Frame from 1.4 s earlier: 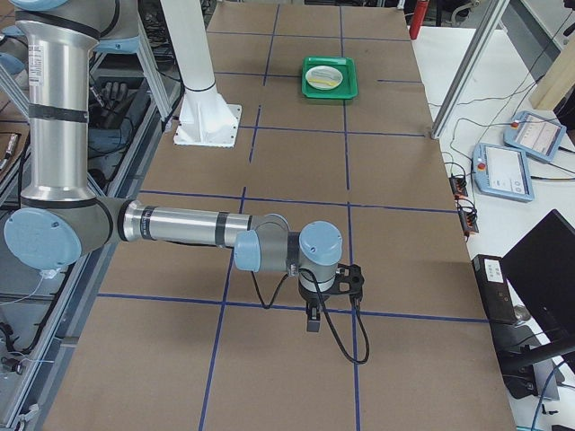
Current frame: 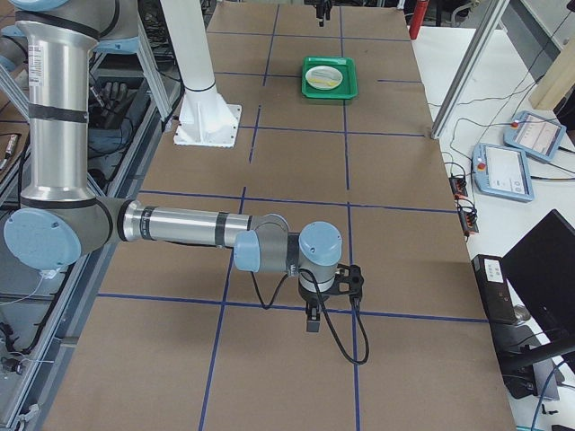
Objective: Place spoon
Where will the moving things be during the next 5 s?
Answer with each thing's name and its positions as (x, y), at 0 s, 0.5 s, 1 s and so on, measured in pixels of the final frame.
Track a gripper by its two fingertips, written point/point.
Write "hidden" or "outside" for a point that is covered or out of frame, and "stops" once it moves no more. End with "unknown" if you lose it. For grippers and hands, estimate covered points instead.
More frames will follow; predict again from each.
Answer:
right gripper: (322, 26)/(322, 23) (321, 53)/(322, 50) (321, 73)/(322, 70) (320, 77)/(321, 75) (320, 82)/(321, 79) (321, 80)/(322, 78) (323, 79)/(323, 76) (324, 79)/(324, 77) (323, 88)/(323, 86) stops

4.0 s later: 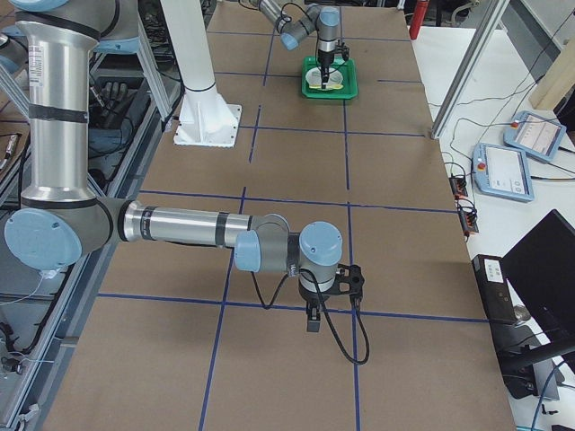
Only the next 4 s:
right gripper: (323, 88)/(323, 86) (324, 89)/(324, 87) (324, 90)/(324, 89) (326, 89)/(326, 87) (329, 87)/(329, 85) (331, 81)/(331, 78) (337, 50)/(337, 47) (340, 32)/(340, 30) outside

